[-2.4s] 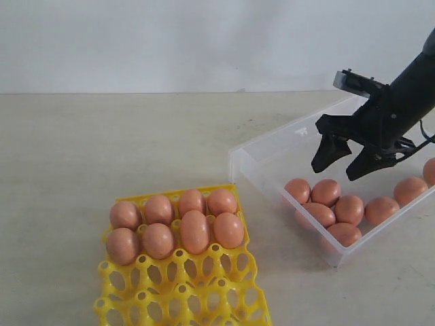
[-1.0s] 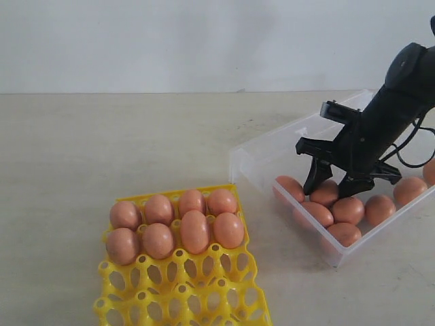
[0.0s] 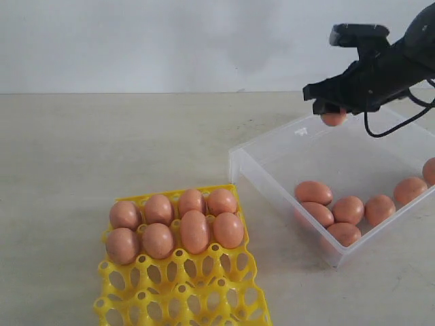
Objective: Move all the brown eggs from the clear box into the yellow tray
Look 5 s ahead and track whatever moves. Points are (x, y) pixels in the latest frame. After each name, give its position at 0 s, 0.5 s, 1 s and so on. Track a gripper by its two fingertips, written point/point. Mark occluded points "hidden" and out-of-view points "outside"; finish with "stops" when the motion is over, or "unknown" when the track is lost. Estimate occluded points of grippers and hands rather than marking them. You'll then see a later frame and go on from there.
brown egg: (333, 114) (146, 206) (112, 236) hidden hidden hidden hidden (121, 281) stops
robot's right gripper: (315, 106)/(338, 105) (204, 162)/(233, 147) (59, 264)/(89, 233) (77, 293)/(104, 264) (81, 301)/(103, 267) (91, 291)/(110, 256) (91, 292)/(110, 254) (103, 205)/(134, 180) (338, 106)/(368, 104) (422, 129)/outside (336, 48)/(367, 39)

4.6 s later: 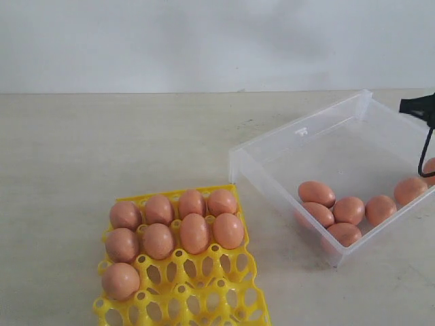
brown egg: (317, 194) (317, 194) (318, 195) (320, 195) (315, 172) (308, 144) (239, 162) (164, 217) (150, 258) (148, 265) (151, 270)
robot's right gripper: outside (313, 81)/(342, 72) (296, 180)/(319, 170) (305, 192)/(325, 179) (303, 195)/(321, 182) (295, 175)/(315, 166) (243, 87)/(270, 81) (121, 255)/(151, 234) (120, 258)/(148, 240) (128, 274)/(155, 253) (127, 279)/(158, 252)

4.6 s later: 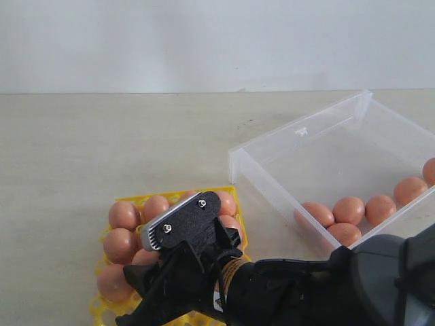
brown egg: (148, 266) (151, 270) (154, 274) stops
robot's right gripper: (128, 275)/(155, 253) (126, 280)/(159, 251) (248, 115)/(280, 111) outside outside (273, 69)/(287, 71) (257, 134)/(272, 134) (335, 66)/(378, 52) outside outside (340, 196)/(363, 167)

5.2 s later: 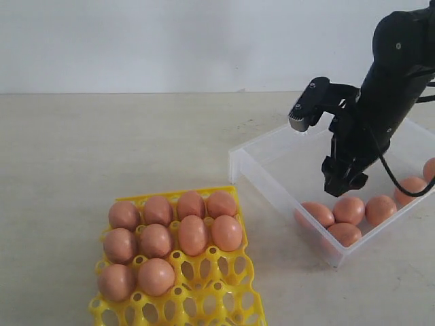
brown egg: (314, 215) (314, 215) (314, 215) (311, 215) (306, 209) (300, 202) (300, 178) hidden hidden (185, 260) (194, 262)
brown egg: (349, 211) (349, 211) (349, 211) (345, 212) (341, 213) (338, 215) stops
brown egg: (342, 236) (342, 236) (342, 236) (337, 237) (334, 239) (331, 241) stops
brown egg: (381, 211) (381, 211) (381, 211) (377, 212) (374, 214) stops
robot's right gripper: (332, 190)/(348, 158) (322, 203)/(327, 182) (317, 210)/(323, 184) (306, 221)/(310, 194) (304, 232)/(308, 207) (295, 222)/(304, 205) (280, 158)/(301, 150) outside (172, 189)/(195, 171) (167, 275)/(191, 255) (177, 274)/(201, 257)

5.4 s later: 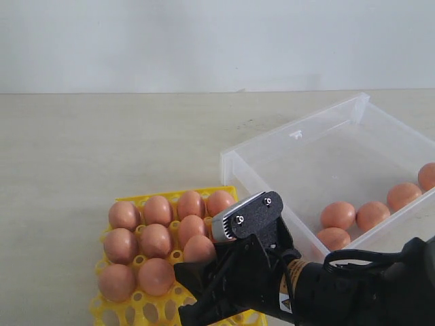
brown egg: (200, 254) (193, 261) (196, 270) stops
robot's right gripper: (179, 270)/(204, 253) (182, 281)/(209, 260) (202, 192)/(234, 176) (340, 38)/(370, 41) (375, 167)/(403, 173) (301, 184)/(328, 180) (324, 193)/(336, 174) (341, 205)/(331, 181) (343, 207)/(327, 184) (343, 225)/(326, 203) (343, 231)/(328, 211)

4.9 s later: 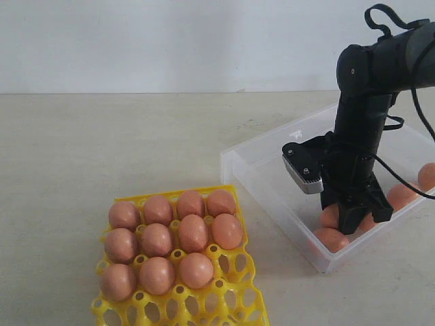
brown egg: (337, 217) (329, 188) hidden hidden hidden hidden (221, 246) (224, 254) (228, 260) stops
robot's right gripper: (344, 231)/(328, 211) (324, 203)/(328, 183) (248, 101)/(269, 94) (375, 111)/(405, 95) outside (214, 208)/(238, 197) (205, 259)/(231, 249) (213, 270)/(239, 260) (215, 272)/(240, 260) (210, 274)/(243, 258) (210, 273)/(243, 257)

